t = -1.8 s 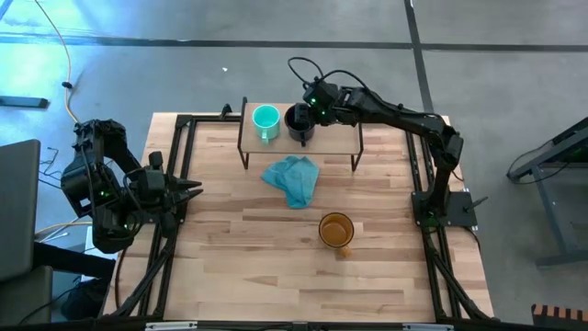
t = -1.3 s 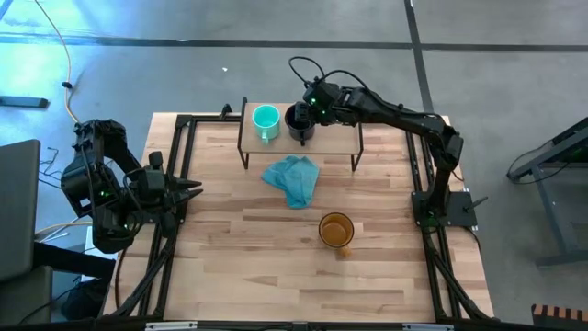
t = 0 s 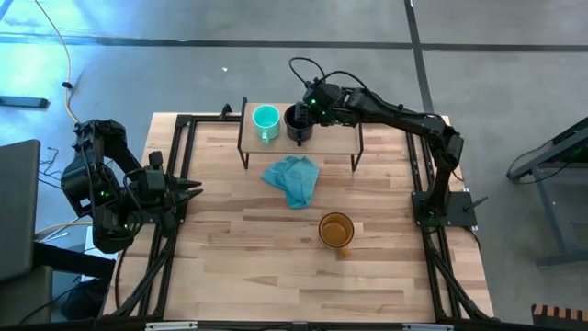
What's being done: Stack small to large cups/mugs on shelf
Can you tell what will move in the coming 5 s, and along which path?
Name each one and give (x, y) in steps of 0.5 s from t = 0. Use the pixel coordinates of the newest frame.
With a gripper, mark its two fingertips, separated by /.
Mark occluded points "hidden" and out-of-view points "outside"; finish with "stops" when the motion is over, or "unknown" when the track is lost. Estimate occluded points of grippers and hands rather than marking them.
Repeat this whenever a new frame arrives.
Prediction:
robot's left gripper: (203, 184)/(204, 189) (203, 184)/(204, 189) (203, 184)/(204, 189) (203, 184)/(204, 189) (203, 184)/(204, 189) (203, 184)/(204, 189) (203, 185)/(204, 189) (203, 187)/(204, 192) (203, 187)/(204, 192) (206, 189)/(207, 194) (213, 203)/(214, 208)
robot's right gripper: (312, 116)/(314, 116) (312, 116)/(314, 116) (312, 116)/(314, 116) (310, 115)/(314, 115) (310, 115)/(314, 115) (310, 114)/(314, 114) (316, 108)/(320, 108) (335, 87)/(339, 86) (367, 103)/(372, 101) (362, 142)/(366, 139) (343, 186)/(346, 182)

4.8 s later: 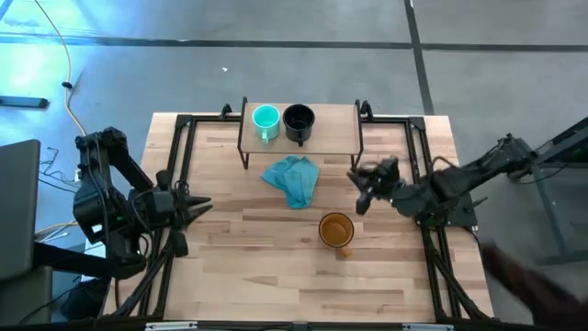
robot's left gripper: (212, 199)/(213, 204) (204, 209)/(205, 215) (208, 217)/(209, 222) (208, 216)/(209, 221) (208, 217)/(209, 222) (208, 217)/(209, 222) (221, 213)/(222, 218) (226, 213)/(228, 218) stops
robot's right gripper: (347, 172)/(350, 169) (351, 205)/(352, 201) (351, 233)/(352, 228) (342, 243)/(342, 239) (326, 230)/(326, 226) (340, 204)/(341, 200) (351, 215)/(351, 209) (349, 217)/(347, 210) (341, 220)/(340, 213) (332, 220)/(331, 213) (329, 222)/(328, 216)

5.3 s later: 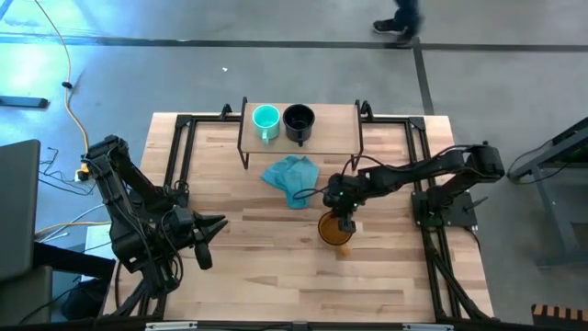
large amber mug: (335, 231) (334, 220) (341, 191) (342, 156) (340, 139) (339, 126) (338, 122) stops
robot's right gripper: (330, 217)/(330, 216) (331, 205)/(331, 205) (341, 176)/(341, 176) (346, 140)/(346, 140) (342, 123)/(342, 123) (342, 109)/(342, 109) (341, 108)/(341, 108) (341, 104)/(341, 104) (339, 106)/(339, 106) stops

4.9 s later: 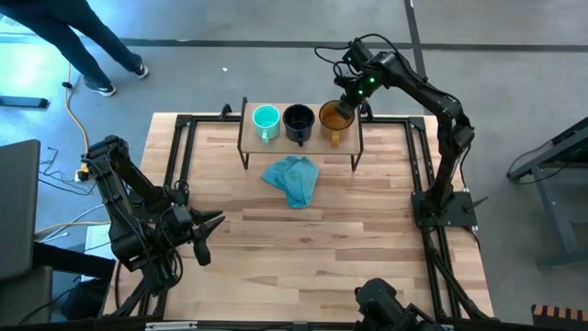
robot's left gripper: (224, 212)/(226, 216) (223, 212)/(225, 216) (223, 212)/(225, 216) (223, 212)/(225, 216) (223, 212)/(225, 216) (223, 212)/(225, 216) (223, 212)/(225, 216) (224, 212)/(226, 215) (223, 207)/(225, 211) (212, 183)/(214, 187) (194, 151)/(196, 156)
robot's right gripper: (339, 109)/(339, 108) (339, 110)/(340, 108) (339, 110)/(340, 108) (338, 111)/(339, 109) (339, 110)/(341, 107) (339, 110)/(340, 107) (343, 105)/(345, 102) (355, 94)/(357, 90) (401, 91)/(403, 85) (417, 113)/(416, 106) (414, 109)/(413, 102)

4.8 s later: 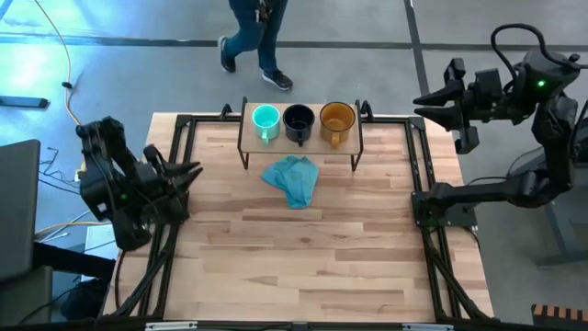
robot's left gripper: (201, 164)/(204, 169) (181, 129)/(184, 134) (173, 130)/(173, 136) (175, 120)/(176, 125) (167, 103)/(170, 107) (152, 90)/(157, 93) (135, 83)/(140, 85) (125, 81)/(129, 82) (106, 80)/(110, 81) (85, 85)/(90, 85) (100, 94)/(105, 94)
robot's right gripper: (415, 111)/(414, 103) (407, 104)/(406, 97) (395, 104)/(394, 96) (399, 103)/(398, 96) (403, 107)/(401, 99) (411, 101)/(411, 94) (438, 98)/(440, 90) (475, 107)/(477, 100) (495, 110)/(498, 104) (479, 113)/(481, 107) (462, 127)/(464, 121)

